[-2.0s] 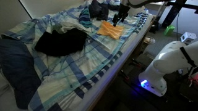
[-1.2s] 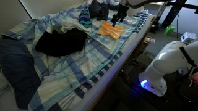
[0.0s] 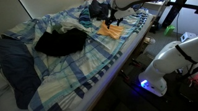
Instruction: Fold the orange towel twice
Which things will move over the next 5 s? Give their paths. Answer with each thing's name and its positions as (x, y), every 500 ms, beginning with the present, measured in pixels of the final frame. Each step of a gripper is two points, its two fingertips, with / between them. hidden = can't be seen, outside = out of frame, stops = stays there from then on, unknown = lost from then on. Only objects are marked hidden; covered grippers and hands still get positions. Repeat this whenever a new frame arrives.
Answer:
gripper: (117, 25)/(109, 28) (114, 24)/(105, 26) (111, 22)/(102, 23) (111, 22)/(102, 23) (110, 25)/(101, 25) (107, 25)/(99, 25) (107, 23)/(100, 23) (109, 24)/(103, 24) (109, 26)/(102, 27) (107, 27)/(100, 28) (106, 28)/(100, 29)

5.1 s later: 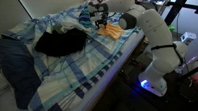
gripper: (106, 28)/(100, 29) (105, 28)/(100, 28) (104, 29)/(101, 29) (105, 29)/(101, 29) (103, 29)/(103, 29) (103, 27)/(103, 27) (102, 21)/(102, 21) (104, 19)/(104, 19) (109, 22)/(108, 22) (117, 24)/(117, 24) (120, 28)/(120, 28)

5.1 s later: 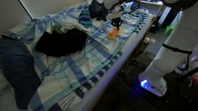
gripper: (119, 30)/(118, 30) (113, 35)/(112, 35) (115, 32)/(109, 31) (117, 25)/(109, 24) (115, 26)/(108, 25) (116, 27)/(109, 26) (119, 27)/(113, 26) (120, 29)/(113, 28) (118, 30)/(114, 30) (116, 29)/(115, 29) (112, 25)/(112, 25)

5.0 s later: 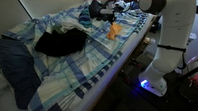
gripper: (112, 25)/(112, 25) (107, 21)/(107, 21) (106, 21)/(106, 21) (109, 24)/(108, 24) (113, 23)/(112, 23) (116, 25)/(115, 25) (116, 27)/(116, 27) (119, 26)/(116, 26) (121, 22)/(114, 22) (117, 26)/(111, 25) (113, 24)/(110, 23)

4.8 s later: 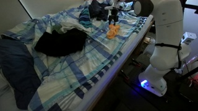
gripper: (114, 26)/(110, 25) (114, 22)/(110, 21) (114, 25)/(111, 23) (115, 27)/(113, 26) (114, 27)/(113, 27) (113, 23)/(113, 23) (112, 21)/(112, 21) (111, 24)/(111, 24) (115, 27)/(115, 27) (112, 32)/(112, 32) (109, 33)/(109, 32)

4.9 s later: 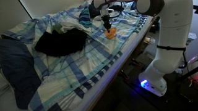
gripper: (109, 33)/(109, 33) (109, 33)/(109, 33) (108, 35)/(108, 35) (108, 37)/(107, 37) (108, 36)/(107, 35) (110, 33)/(106, 32) (111, 29)/(107, 28) (116, 27)/(112, 27) (120, 26)/(115, 27) (118, 28)/(114, 28) (115, 31)/(112, 30)

